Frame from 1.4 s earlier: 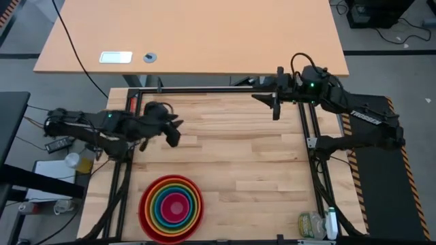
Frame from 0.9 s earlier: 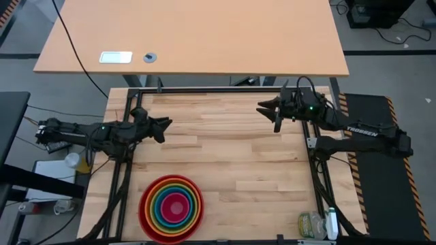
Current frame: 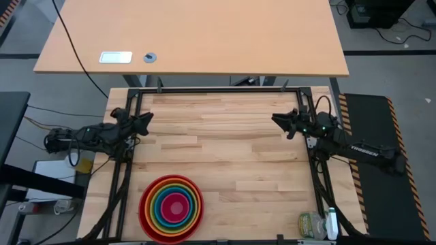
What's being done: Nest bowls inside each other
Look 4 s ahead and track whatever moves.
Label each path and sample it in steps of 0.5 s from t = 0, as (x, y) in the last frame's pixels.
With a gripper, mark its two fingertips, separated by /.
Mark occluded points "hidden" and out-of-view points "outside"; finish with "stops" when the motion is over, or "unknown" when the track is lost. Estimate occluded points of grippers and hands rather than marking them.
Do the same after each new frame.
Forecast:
robot's left gripper: (150, 113)/(153, 114) (152, 113)/(154, 113) (161, 121)/(163, 121) (168, 129)/(169, 132) stops

